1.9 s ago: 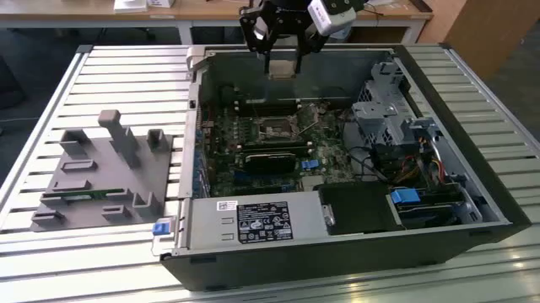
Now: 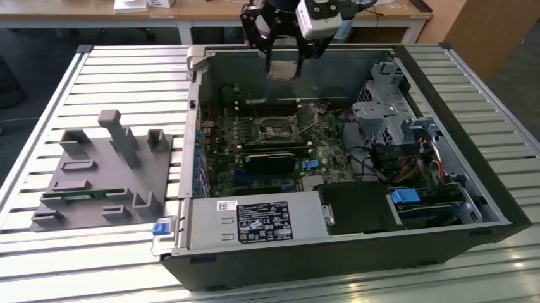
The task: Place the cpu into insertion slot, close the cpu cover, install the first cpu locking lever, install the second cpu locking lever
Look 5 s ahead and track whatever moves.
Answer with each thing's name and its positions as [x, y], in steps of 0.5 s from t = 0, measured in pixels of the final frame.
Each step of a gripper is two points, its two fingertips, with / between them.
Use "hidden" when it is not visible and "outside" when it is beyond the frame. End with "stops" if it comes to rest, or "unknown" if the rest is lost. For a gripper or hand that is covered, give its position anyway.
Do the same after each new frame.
gripper: [296, 79]/[270, 75] [296, 81]/[271, 75] [297, 82]/[272, 75] [297, 84]/[274, 76] [297, 86]/[275, 77] [296, 87]/[274, 78] [293, 88]/[272, 78] [291, 89]/[270, 79] stops

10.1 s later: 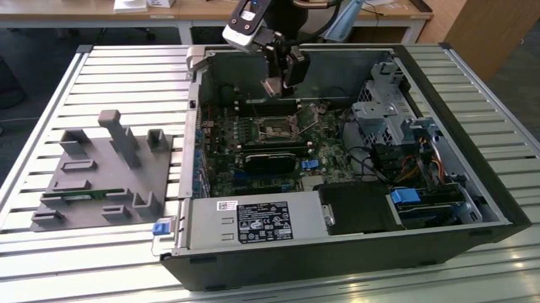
cpu with grey handle: [275, 86] [275, 86] [275, 87] [275, 89] [275, 91] [275, 92] [274, 94] stops
gripper: [285, 101]/[275, 85] [285, 101]/[275, 85] [285, 102]/[275, 86] [284, 104]/[277, 88] [283, 106]/[278, 89] [283, 108]/[278, 91] stops

